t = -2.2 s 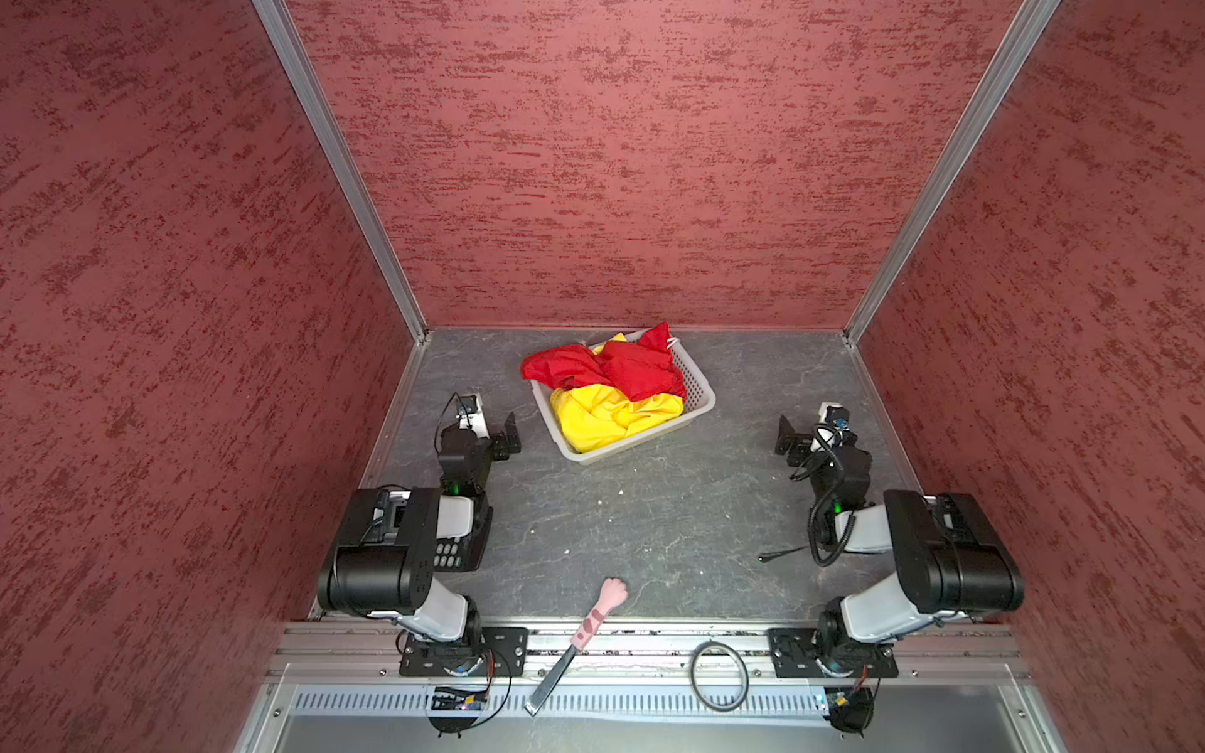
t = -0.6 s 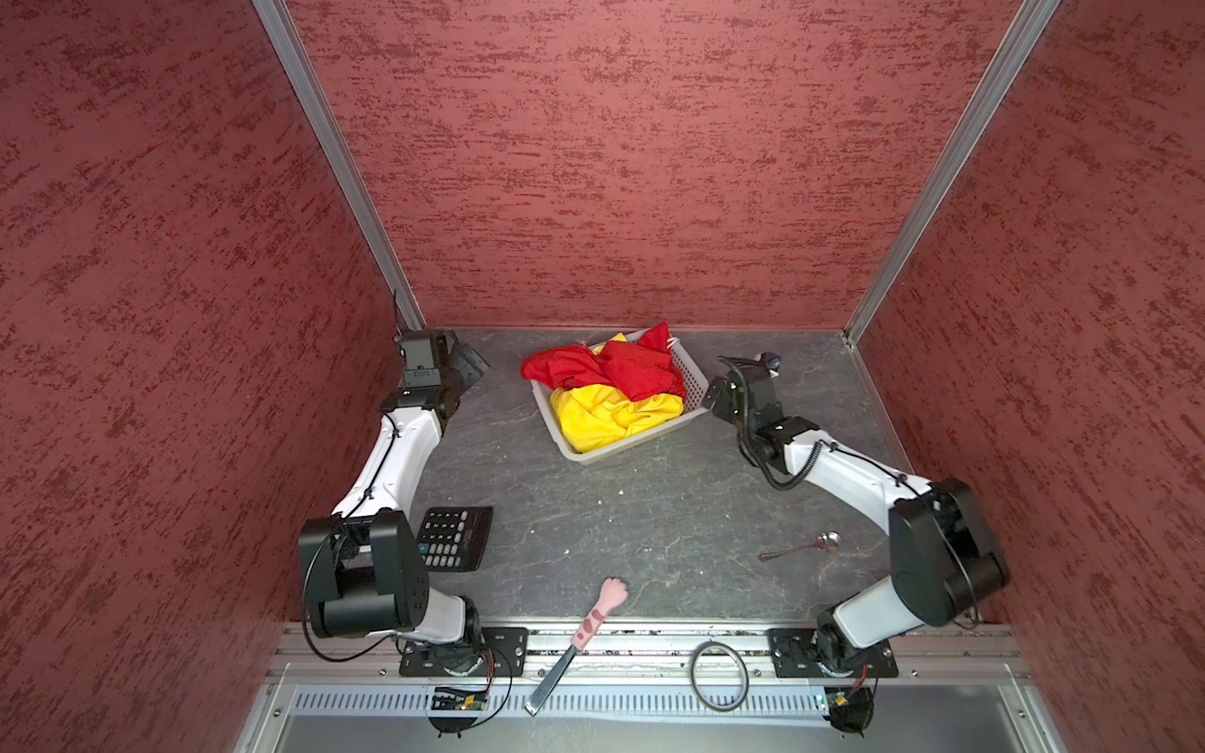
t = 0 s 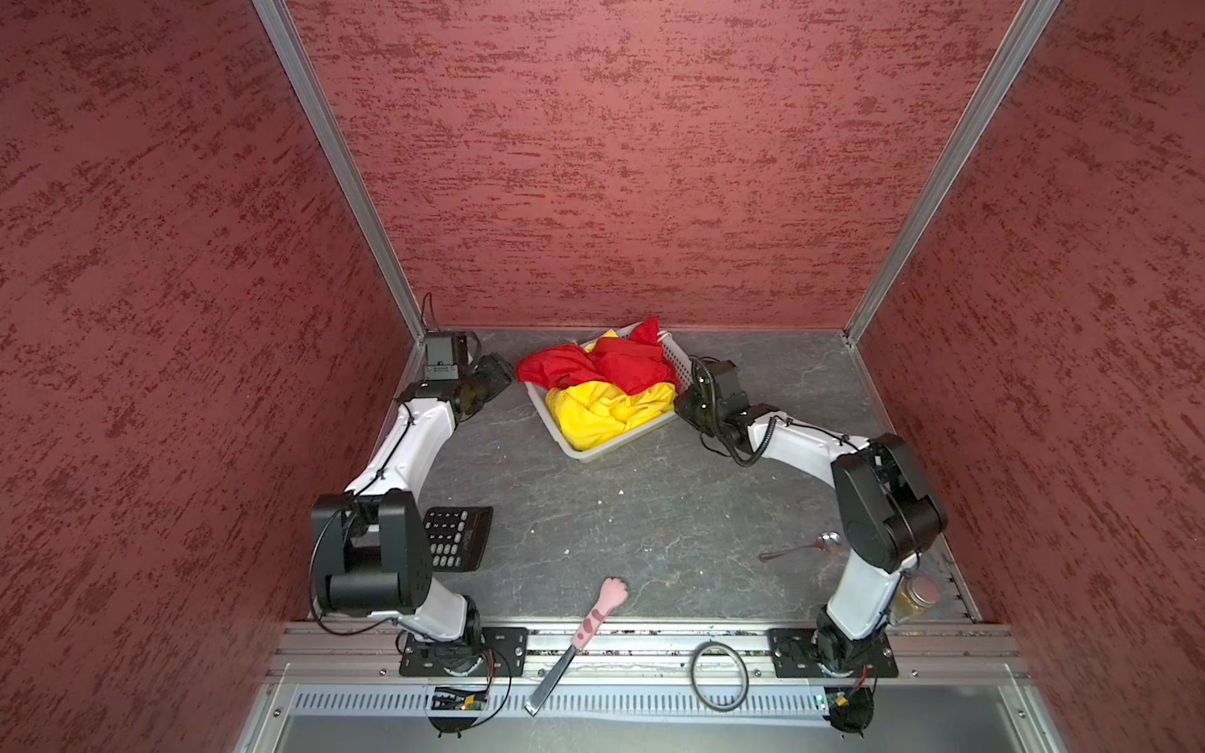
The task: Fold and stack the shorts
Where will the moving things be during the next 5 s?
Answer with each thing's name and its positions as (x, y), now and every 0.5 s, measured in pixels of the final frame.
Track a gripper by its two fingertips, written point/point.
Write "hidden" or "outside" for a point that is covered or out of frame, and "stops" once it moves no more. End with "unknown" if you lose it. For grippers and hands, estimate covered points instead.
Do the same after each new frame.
red shorts: (602, 361) (649, 396) (691, 389) (733, 392) (791, 399) (798, 377) (792, 307) (686, 333) (660, 381) (634, 429) (625, 434)
yellow shorts: (608, 397) (685, 426) (721, 416) (758, 410) (810, 401) (811, 401) (817, 399) stops
white plastic basket: (612, 390) (679, 412) (715, 404) (752, 398) (804, 390) stops
robot's left gripper: (488, 388)/(512, 368) (527, 365)/(548, 348) (614, 404)/(634, 393) (705, 416)/(724, 410) (691, 421)/(714, 415) (637, 426)/(658, 416) (626, 414)/(648, 403) (573, 377)/(599, 361) (525, 411)/(552, 391) (545, 475)/(575, 462) (581, 442)/(583, 441)
robot's right gripper: (678, 399)/(688, 407) (749, 366)/(754, 369) (758, 351)/(797, 368) (781, 364)/(823, 383) (774, 371)/(816, 389) (811, 342)/(811, 343) (854, 182)/(854, 182) (697, 215)/(698, 215) (715, 386)/(753, 399) (701, 381)/(738, 384) (680, 411)/(714, 407)

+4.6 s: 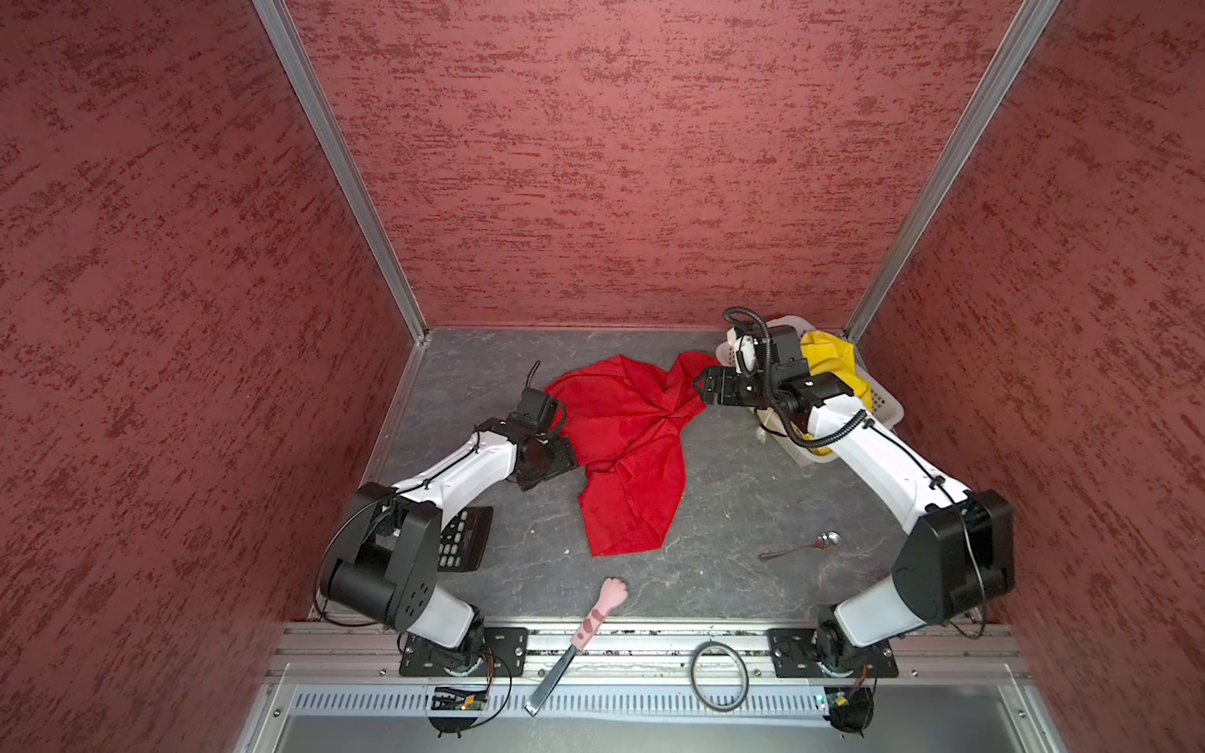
red shorts: (629, 439) (624, 433) (613, 431) (599, 436) (616, 408) (644, 393) (654, 418) (645, 427) (639, 431) (625, 428) (611, 422)
robot's left gripper: (543, 477)/(573, 463) (586, 427)/(587, 427) (568, 358)/(568, 357) (554, 373)/(554, 373) (525, 373)/(525, 372) (539, 363)/(539, 363) (548, 441)/(554, 424) (539, 410)/(561, 394) (561, 466)/(591, 461) (587, 411)/(587, 410) (529, 384)/(544, 367)
robot's right gripper: (695, 383)/(732, 385) (681, 420)/(713, 416) (615, 455)/(652, 440) (617, 471)/(649, 469) (703, 381)/(703, 381) (760, 324)/(760, 324) (687, 378)/(692, 379) (679, 361)/(714, 362) (697, 386)/(738, 387) (696, 404)/(735, 402) (687, 411)/(726, 408)

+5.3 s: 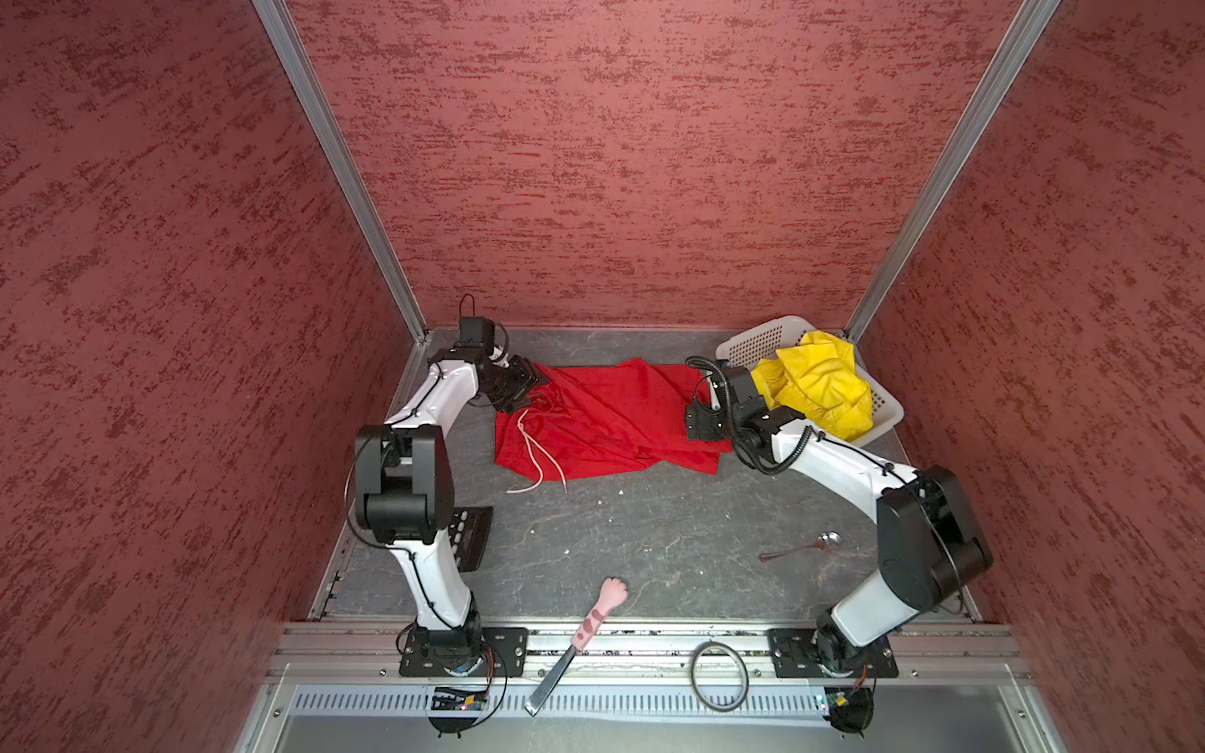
red shorts: (604, 418) (604, 418) (603, 417) (598, 413) (607, 409) (631, 405) (654, 400) (698, 355) (746, 299) (805, 344) (710, 432)
robot's left gripper: (531, 399)/(547, 381) (541, 404)/(557, 390) (548, 388)/(549, 387) (540, 384)/(540, 383) (545, 353)/(546, 353) (502, 320)/(503, 320) (509, 311)/(510, 311) (532, 333)/(532, 333) (610, 264)/(612, 264) (670, 267)/(672, 267) (563, 343)/(564, 342)
robot's right gripper: (686, 418)/(725, 416) (681, 417)/(719, 415) (689, 415)/(727, 416) (686, 445)/(709, 449) (749, 377)/(749, 377) (858, 279)/(859, 279) (892, 211)/(892, 211) (741, 293)/(742, 293) (874, 171)/(874, 171) outside (788, 239)/(788, 239)

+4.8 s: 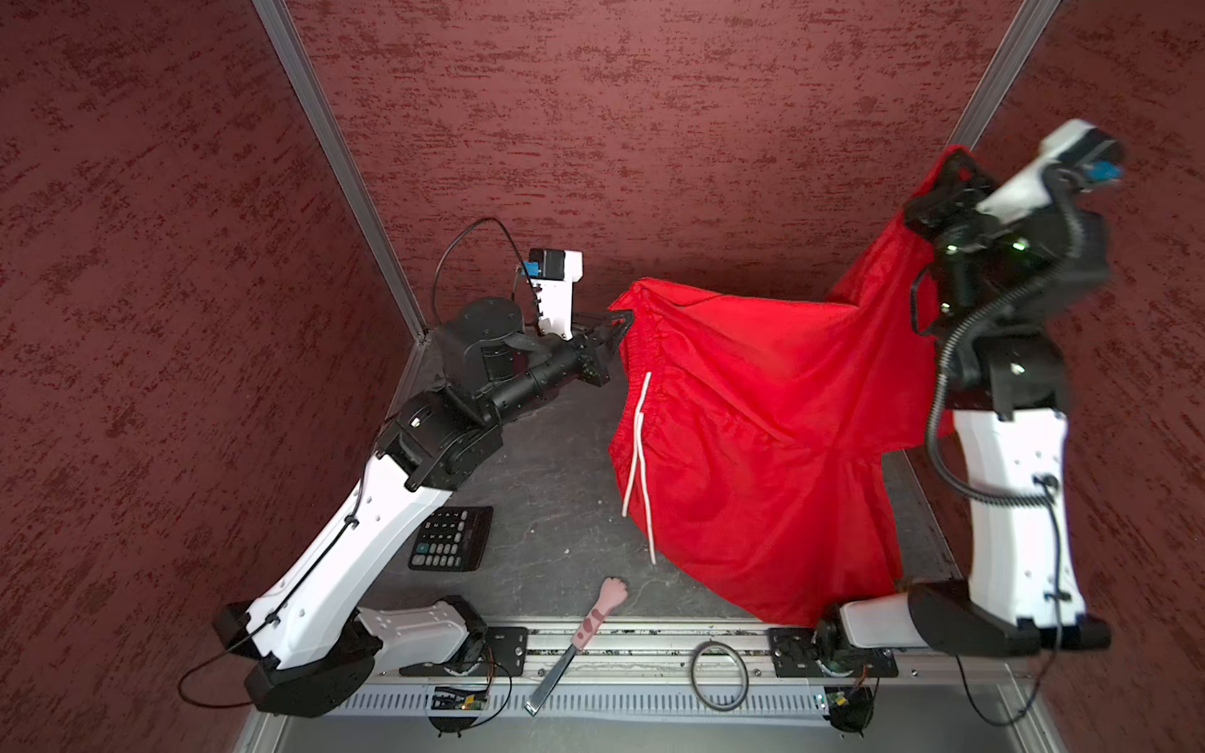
red shorts: (785, 429) (597, 437) (595, 429) (589, 434) (585, 451) (591, 472) (592, 461) (590, 436) stops
robot's left gripper: (629, 312)/(631, 313) (518, 361)/(519, 360) (525, 357)/(525, 357) (483, 349)/(484, 349) (479, 379)/(480, 378) (482, 399)/(482, 398) (477, 391)/(477, 390) (482, 349)/(482, 348) (494, 362)/(497, 354) (483, 369)/(491, 351) (612, 419)/(615, 417)
robot's right gripper: (953, 157)/(953, 157) (703, 276)/(703, 276) (703, 300)/(703, 300) (701, 328)/(701, 328) (668, 470)/(668, 470) (694, 519)/(694, 519) (702, 451)/(702, 451) (733, 319)/(733, 319) (699, 316)/(706, 319) (689, 351)/(710, 354) (710, 466)/(710, 466)

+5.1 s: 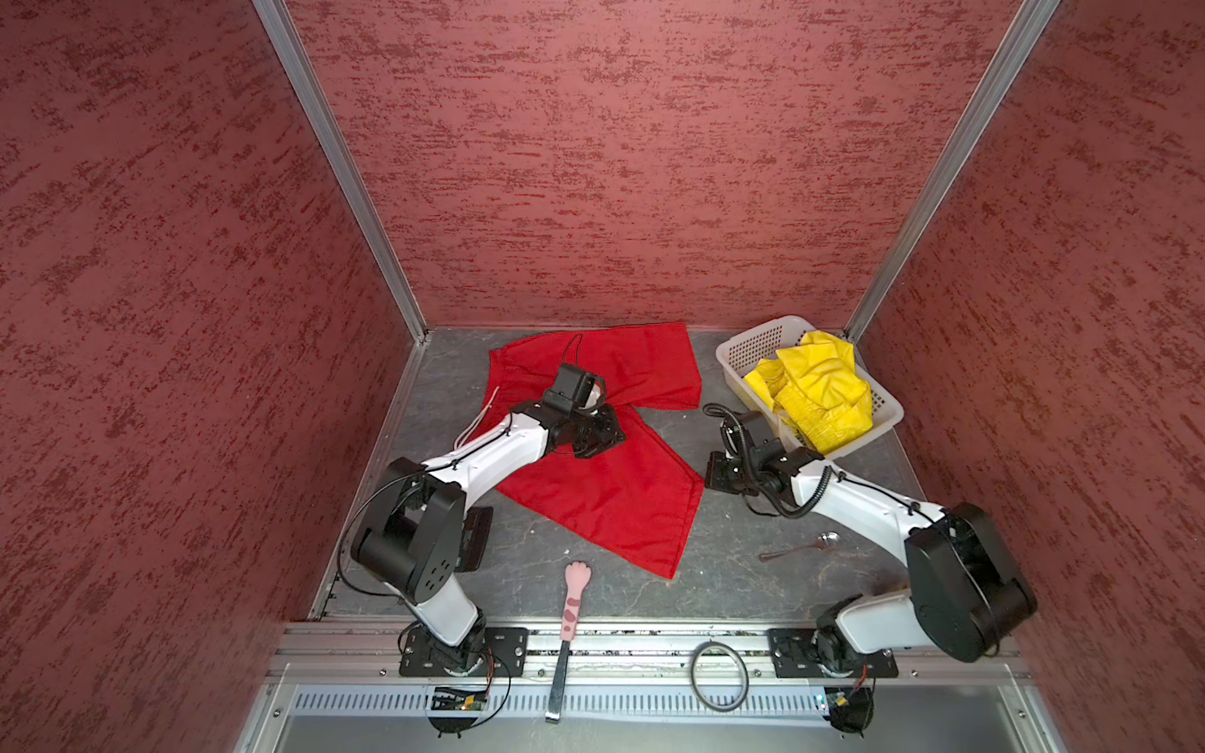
robot's left gripper: (622, 438)/(625, 436) (639, 477)/(641, 477) (628, 502)/(630, 501) (635, 507)/(636, 506) stops
robot's right gripper: (706, 476)/(707, 476) (691, 486)/(691, 486) (694, 483)/(694, 483) (704, 445)/(704, 445) (714, 433)/(717, 435) (684, 466)/(701, 469) (648, 493)/(649, 493) (662, 479)/(676, 477) (663, 474)/(688, 471) (662, 483)/(681, 477) (671, 480)/(678, 478)

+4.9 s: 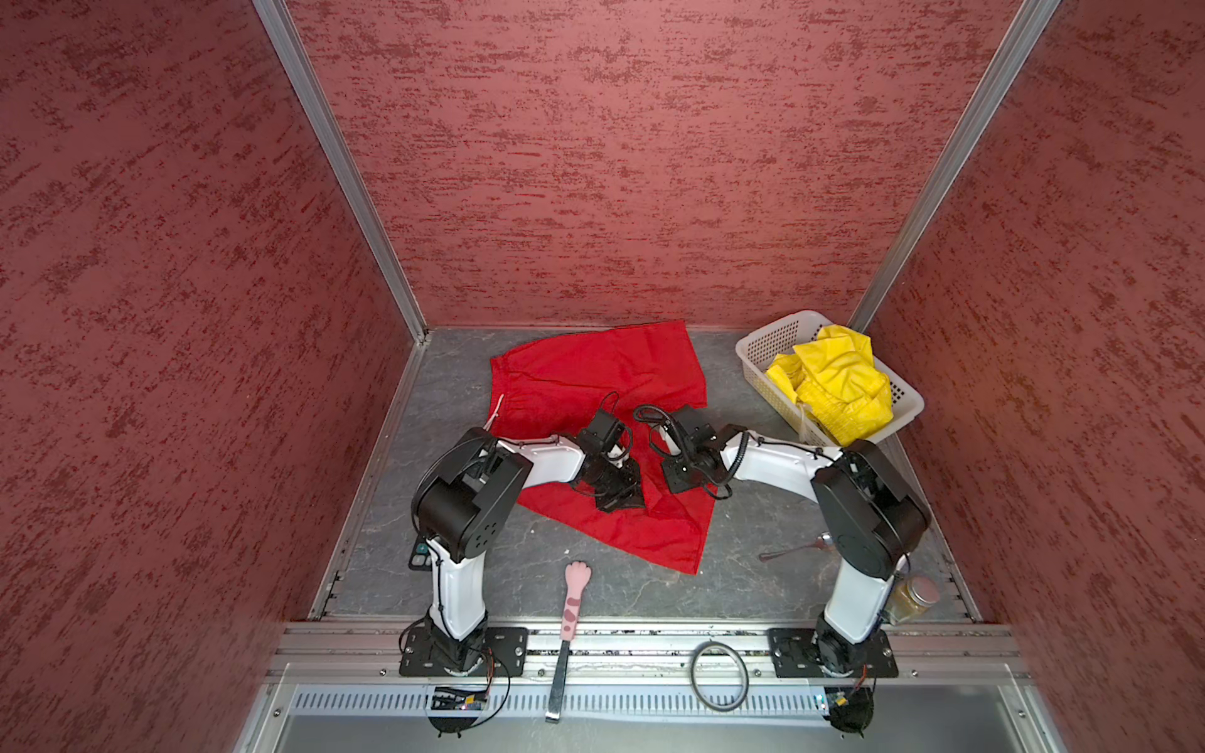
robot's right gripper: (670, 481)/(680, 478) (674, 479)/(674, 479) (698, 435)/(698, 435) (719, 410)/(719, 410) (691, 437)/(709, 437) (678, 450)/(694, 456) (683, 448)/(699, 453) (696, 451)/(696, 451) (715, 420)/(715, 420) (715, 428)/(715, 428) (704, 424)/(716, 430)

